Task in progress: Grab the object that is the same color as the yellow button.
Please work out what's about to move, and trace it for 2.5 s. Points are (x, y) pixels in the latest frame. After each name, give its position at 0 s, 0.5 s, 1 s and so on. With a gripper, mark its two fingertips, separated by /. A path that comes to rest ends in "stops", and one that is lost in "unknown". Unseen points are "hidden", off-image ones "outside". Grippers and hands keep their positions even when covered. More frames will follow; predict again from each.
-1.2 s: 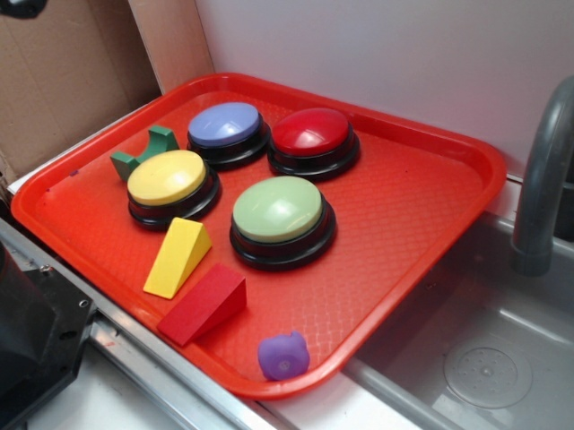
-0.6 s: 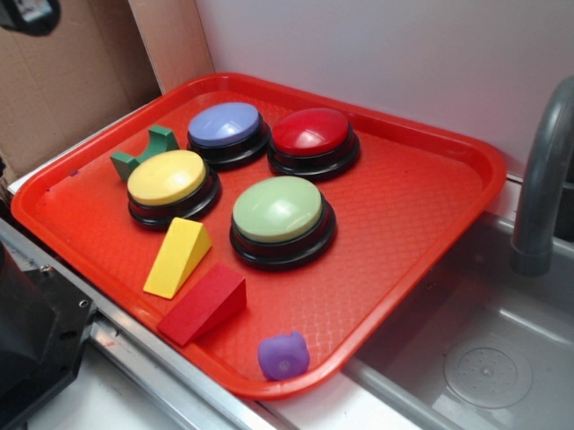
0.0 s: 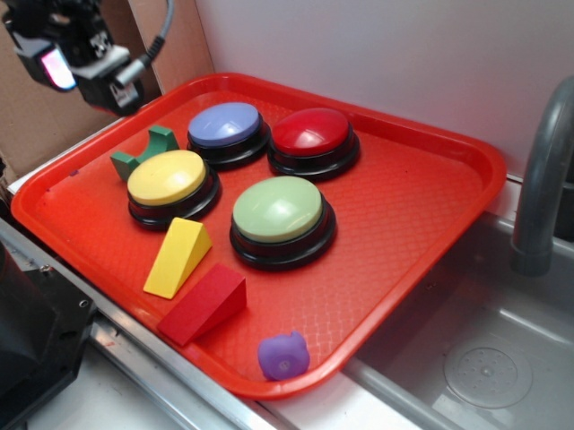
yellow wedge block: (178, 257) (178, 257) (178, 257) (178, 257) (166, 247) (154, 236)
red wedge block: (205, 304) (204, 305) (196, 310) (187, 314) (190, 314) (194, 314)
robot's right gripper: (78, 89)/(127, 105) (117, 179)/(170, 200) (146, 225)/(198, 247) (163, 243)/(214, 262) (172, 248)/(212, 262) (151, 197)/(191, 211)

